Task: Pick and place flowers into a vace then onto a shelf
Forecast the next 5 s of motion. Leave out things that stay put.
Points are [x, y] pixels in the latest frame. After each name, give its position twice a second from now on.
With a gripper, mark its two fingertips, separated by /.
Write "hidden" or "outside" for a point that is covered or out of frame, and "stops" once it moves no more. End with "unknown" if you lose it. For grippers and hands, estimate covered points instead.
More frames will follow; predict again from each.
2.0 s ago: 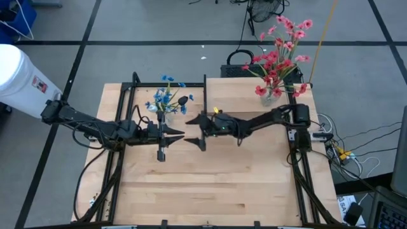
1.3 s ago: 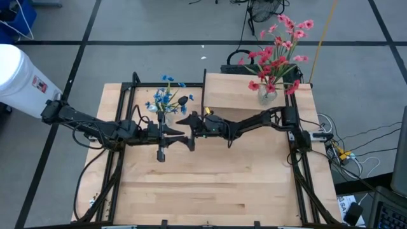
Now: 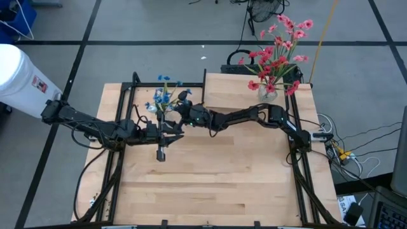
robot's right gripper: [165, 119]/[171, 108] [163, 121]/[170, 110] [162, 118]/[169, 107] [159, 114]/[166, 103] [159, 114]/[166, 103] [160, 113]/[165, 105] [161, 112]/[164, 107] [160, 117]/[162, 112] [159, 120]/[161, 115] [159, 117]/[161, 112] [163, 110]/[165, 104]

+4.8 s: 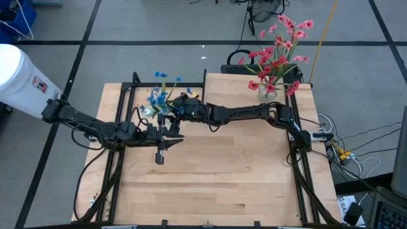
glass vase with blue flowers: [161, 101] [166, 91] [178, 85] [210, 75] [227, 70] [228, 69] [228, 69] [228, 69] [227, 68] stops
robot's left gripper: [184, 136]/[184, 139] [181, 144]/[181, 147] [176, 154]/[175, 157] [177, 151]/[176, 154] stops
robot's right gripper: [162, 113]/[164, 107] [167, 105]/[169, 99] [172, 97]/[175, 91] [201, 86]/[205, 80] [218, 85]/[221, 80] [221, 80]/[224, 76] [219, 80]/[223, 76] [219, 80]/[223, 76] [219, 80]/[223, 76] [218, 80]/[222, 75] [216, 82]/[223, 74]

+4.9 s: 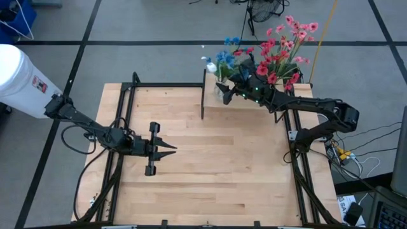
glass vase with blue flowers: [223, 67] [228, 71] [229, 72] [230, 74] [230, 83] [230, 76] stops
robot's left gripper: [177, 148]/[177, 152] [177, 148]/[177, 152] [177, 148]/[177, 152] [177, 149]/[177, 152] [178, 148]/[177, 152] [178, 148]/[178, 151] [178, 148]/[178, 151] [178, 148]/[178, 151] [178, 148]/[178, 151] [181, 142]/[181, 145] [194, 148]/[193, 151]
robot's right gripper: [216, 82]/[222, 74] [213, 87]/[221, 77] [214, 89]/[222, 80] [216, 95]/[223, 85] [218, 101]/[225, 91] [220, 96]/[228, 87] [221, 93]/[229, 85] [223, 91]/[231, 82] [225, 94]/[233, 86] [226, 115]/[232, 105] [243, 144]/[242, 133]

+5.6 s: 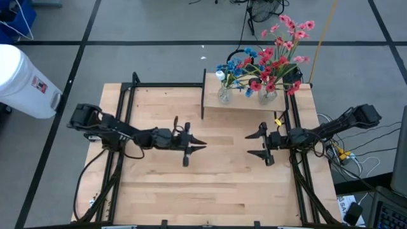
robot's left gripper: [207, 144]/[207, 147] [186, 135]/[186, 138] [174, 135]/[173, 138] [163, 132]/[164, 135] [159, 132]/[159, 134] [159, 129]/[159, 132] [157, 122]/[158, 124] stops
robot's right gripper: [248, 152]/[246, 139] [246, 147]/[245, 135] [246, 146]/[246, 134] [246, 146]/[246, 134] [247, 142]/[247, 131] [247, 139]/[248, 128] [247, 133]/[250, 124] stops

